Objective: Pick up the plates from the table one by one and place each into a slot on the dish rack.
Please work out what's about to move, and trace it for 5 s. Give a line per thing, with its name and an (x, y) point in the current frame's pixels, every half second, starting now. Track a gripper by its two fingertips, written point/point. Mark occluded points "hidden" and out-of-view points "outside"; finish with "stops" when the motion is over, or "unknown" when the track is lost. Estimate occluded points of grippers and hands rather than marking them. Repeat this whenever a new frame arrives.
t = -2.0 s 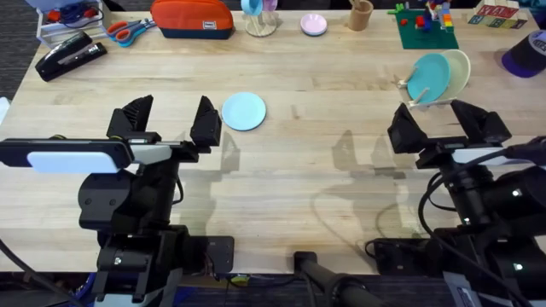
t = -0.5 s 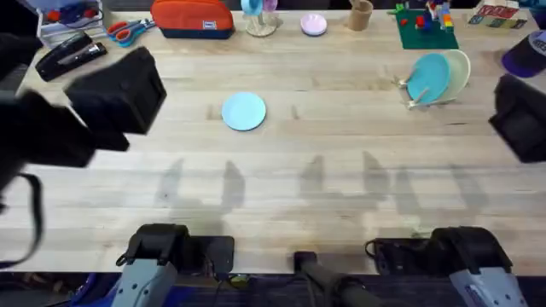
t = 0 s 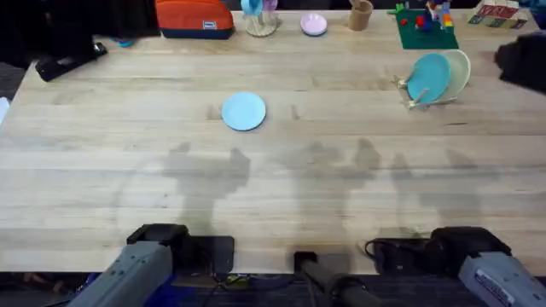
left gripper: (51, 0)/(155, 0) (115, 0)/(183, 19) (128, 0)/(188, 27) (143, 18)/(162, 31) (157, 32)/(159, 37) (171, 36)/(173, 40) (209, 68)/(211, 72) (222, 90)/(224, 94) (227, 95)/(229, 99) (232, 100)/(234, 103) (237, 105)/(239, 108)
right gripper: (496, 55)/(544, 21) (458, 55)/(502, 0) (442, 59)/(474, 0) (442, 59)/(474, 0) (442, 59)/(474, 0) (442, 59)/(474, 0) (440, 59)/(472, 0) (433, 62)/(452, 0) (428, 60)/(428, 13) (423, 58)/(403, 26) (418, 56)/(379, 38)

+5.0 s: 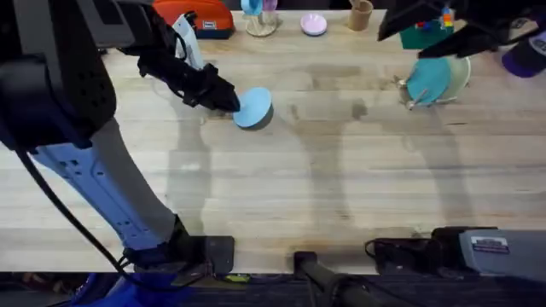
light blue plate: (253, 107) (253, 107) (253, 107) (253, 107) (253, 107) (252, 107) (251, 106) (256, 101) (295, 76) (372, 41) (443, 24)
left gripper: (237, 105)/(239, 108) (237, 105)/(239, 108) (237, 105)/(239, 108) (237, 105)/(239, 108) (237, 105)/(239, 108) (237, 105)/(239, 108) (237, 105)/(238, 108) (231, 101)/(233, 105) (213, 83)/(214, 87) (200, 76)/(202, 81) (217, 78)/(218, 84)
right gripper: (418, 56)/(379, 38) (351, 84)/(319, 67) (299, 95)/(266, 84) (288, 98)/(260, 88) (278, 101)/(254, 93) (267, 101)/(254, 98) (261, 99)/(256, 96) (264, 94)/(260, 92) (303, 68)/(298, 66) (380, 31)/(375, 28) (453, 13)/(447, 10)

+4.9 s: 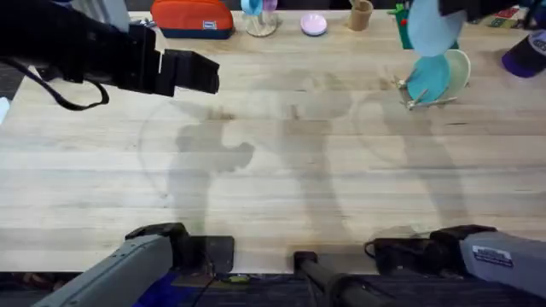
light blue plate: (437, 23) (467, 27) (492, 29) (503, 31) (510, 32) (516, 33) (521, 34) (519, 33) (521, 31) (516, 33) (513, 35)
right gripper: (446, 12)/(441, 9) (478, 16)/(473, 13) (503, 18)/(498, 16) (516, 19)/(511, 17) (524, 20)/(519, 18) (532, 21)/(527, 19) (541, 23)/(536, 20) (539, 22)/(534, 20) (542, 20)/(537, 18) (537, 22)/(532, 20) (532, 26)/(527, 23)

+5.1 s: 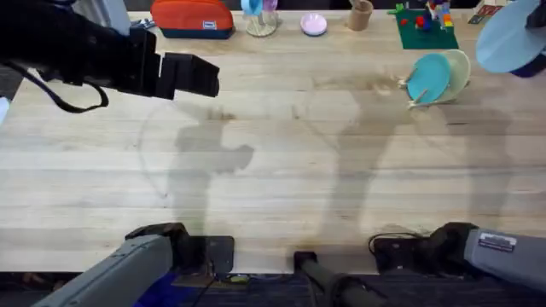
light blue plate: (513, 35) (510, 38) (490, 53) (474, 53) (465, 52) (465, 51) (462, 55) (457, 61) (452, 67) (444, 74) (440, 77)
right gripper: (531, 26)/(526, 24) (526, 29)/(521, 26) (502, 44)/(498, 41) (485, 45)/(481, 42) (476, 43)/(472, 41) (475, 42)/(471, 40) (472, 46)/(468, 44) (465, 52)/(462, 49) (460, 57)/(456, 54) (457, 59)/(453, 56) (458, 60)/(452, 55)

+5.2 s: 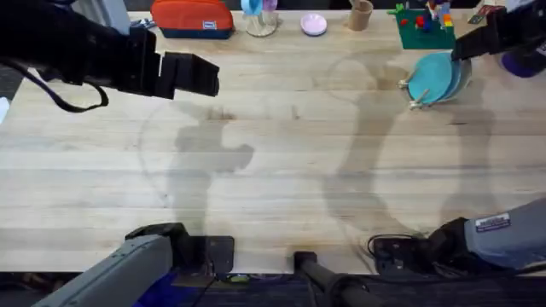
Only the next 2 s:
right gripper: (459, 61)/(451, 55) (482, 42)/(473, 37) (467, 45)/(461, 39) (476, 46)/(470, 40) (495, 45)/(485, 38)

